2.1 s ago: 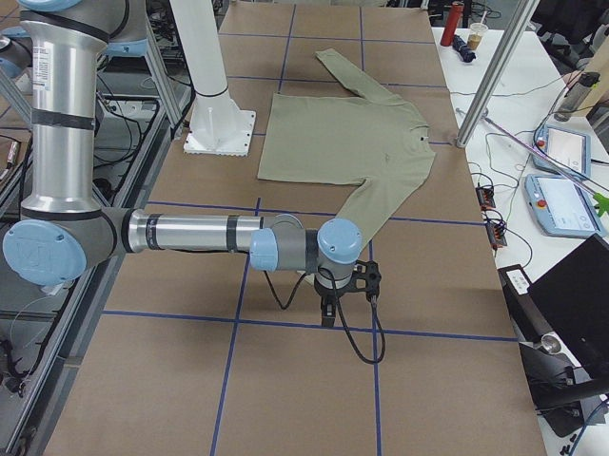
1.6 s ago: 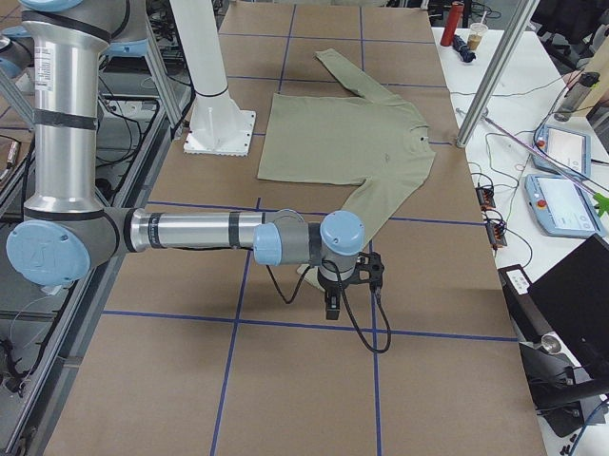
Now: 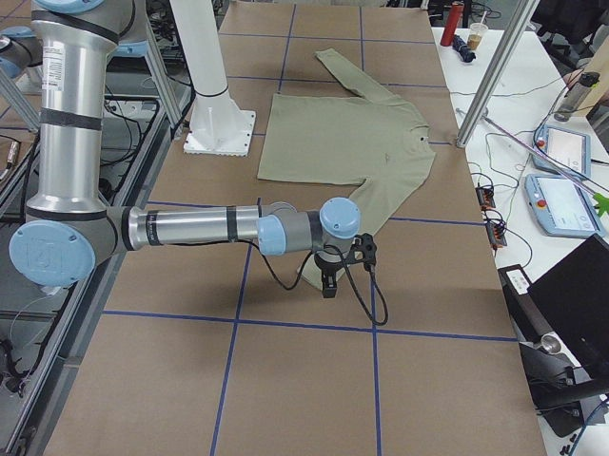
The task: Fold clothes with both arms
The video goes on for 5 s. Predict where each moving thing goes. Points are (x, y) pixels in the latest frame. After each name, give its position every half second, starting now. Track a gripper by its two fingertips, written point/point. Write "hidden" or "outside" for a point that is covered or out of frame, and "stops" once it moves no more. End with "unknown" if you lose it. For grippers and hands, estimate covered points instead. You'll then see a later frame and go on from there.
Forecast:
robot's right gripper: (324, 261)/(326, 291) (338, 244)/(336, 271) (344, 253)/(337, 278) (338, 263)/(329, 287) (335, 271)/(326, 293) (333, 276)/(325, 294) (326, 285)/(325, 287) (328, 266)/(327, 267) (345, 196)/(344, 196) (371, 120)/(371, 120) (370, 91)/(369, 92)

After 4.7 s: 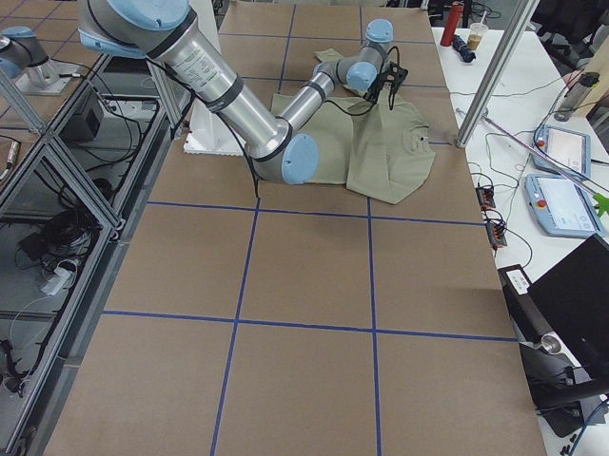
robot's left gripper: outside outside outside (348, 4)/(344, 8) (342, 26)/(340, 30) (337, 39)/(336, 45) (333, 44)/(332, 50) (331, 48)/(329, 54) (329, 51)/(328, 55) (330, 54)/(330, 54) (331, 51)/(331, 52)
robot's right gripper: (374, 103)/(373, 103) (367, 87)/(366, 88) (364, 83)/(363, 86) (368, 70)/(361, 87) (379, 103)/(369, 123) (376, 125)/(367, 147) (375, 131)/(366, 153) stops

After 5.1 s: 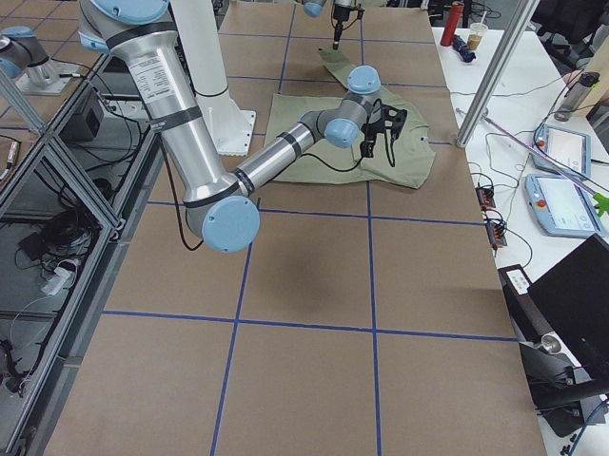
robot's left gripper: (334, 51)/(334, 51) (344, 72)/(344, 72) (356, 107)/(356, 108) (368, 135)/(369, 135) (375, 143)/(375, 143) (372, 146)/(373, 147) (360, 133)/(363, 136) (339, 105)/(340, 108) (326, 92)/(327, 95) stops
robot's right gripper: (380, 135)/(371, 157) (381, 161)/(373, 185) (377, 177)/(370, 202) (377, 179)/(369, 204) (377, 178)/(369, 203) (376, 179)/(369, 204) (373, 173)/(364, 197) (333, 154)/(321, 174) (285, 153)/(272, 171) (268, 162)/(254, 177) (266, 168)/(255, 180)

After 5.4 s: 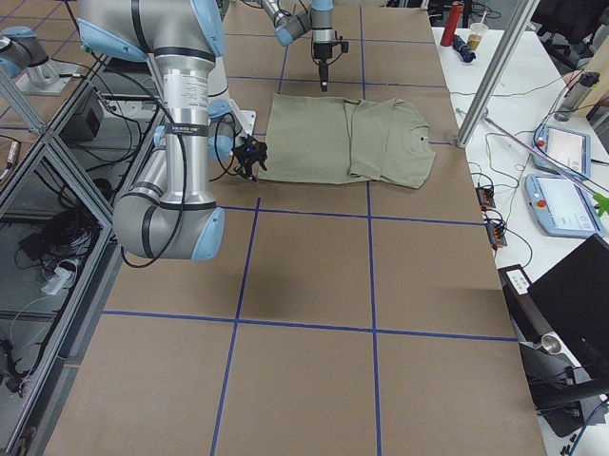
robot's left gripper: (323, 89)/(324, 93) (322, 89)/(323, 92) (295, 93)/(299, 97) (276, 90)/(280, 97) (269, 91)/(273, 98) (270, 91)/(275, 98) (271, 92)/(275, 99) (273, 97)/(274, 100) (276, 97)/(276, 97) (270, 89)/(270, 89) (261, 80)/(261, 80)
robot's right gripper: (265, 171)/(256, 181) (261, 175)/(260, 175) (261, 165)/(260, 165) (261, 163)/(260, 163) (261, 164)/(260, 164) (261, 166)/(260, 166) (261, 166)/(260, 167) (261, 166)/(260, 167) (262, 164)/(261, 164) (259, 158)/(259, 159) (245, 153)/(245, 154)

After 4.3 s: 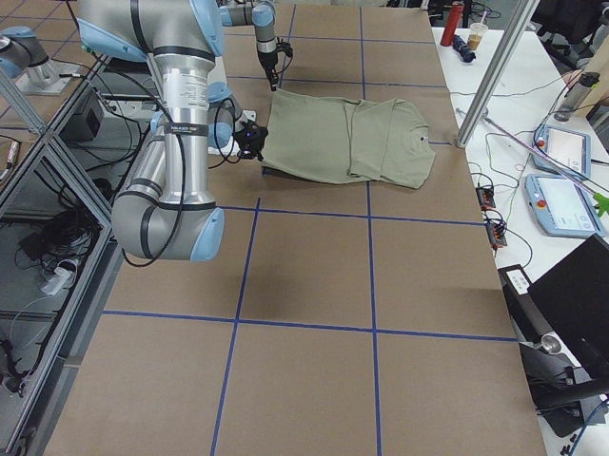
olive green long-sleeve shirt: (345, 139) (337, 137) (336, 137) (346, 139) (360, 142) (368, 142) stops
robot's left gripper: (274, 92)/(274, 92) (265, 85)/(265, 85) (260, 74)/(260, 74) (299, 75)/(299, 75) (354, 77)/(354, 77) (376, 84)/(376, 84) (385, 89)/(385, 90) (389, 90)/(389, 90) (391, 89)/(392, 90) (393, 85)/(395, 88) (394, 83)/(397, 86)
robot's right gripper: (262, 160)/(261, 160) (252, 155)/(251, 155) (248, 150)/(247, 150) (292, 145)/(291, 146) (351, 160)/(351, 161) (385, 175)/(385, 175) (400, 180)/(399, 181) (396, 185)/(396, 185) (395, 183)/(394, 185) (386, 170)/(383, 177) (369, 171)/(363, 181)

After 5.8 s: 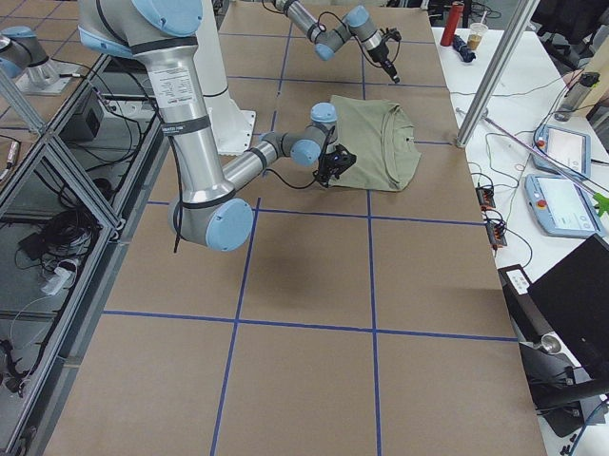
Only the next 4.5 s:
olive green long-sleeve shirt: (371, 143) (371, 143) (366, 145) (350, 152) (334, 158) (306, 165) (292, 168) stops
robot's left gripper: (395, 80)/(397, 83) (394, 80)/(397, 83) (394, 80)/(397, 83) (393, 80)/(396, 83) (382, 81)/(385, 83) (363, 78)/(370, 79) (329, 87)/(336, 87) (303, 101)/(310, 103) (300, 108)/(306, 111) (302, 112)/(308, 116)
robot's right gripper: (336, 179)/(326, 187) (332, 180)/(323, 187) (331, 181)/(326, 185) (323, 179)/(323, 179) (273, 172)/(273, 173) (227, 169)/(227, 169) (230, 161)/(221, 168) (298, 151)/(280, 165) (326, 153)/(310, 170) (330, 161)/(315, 178)

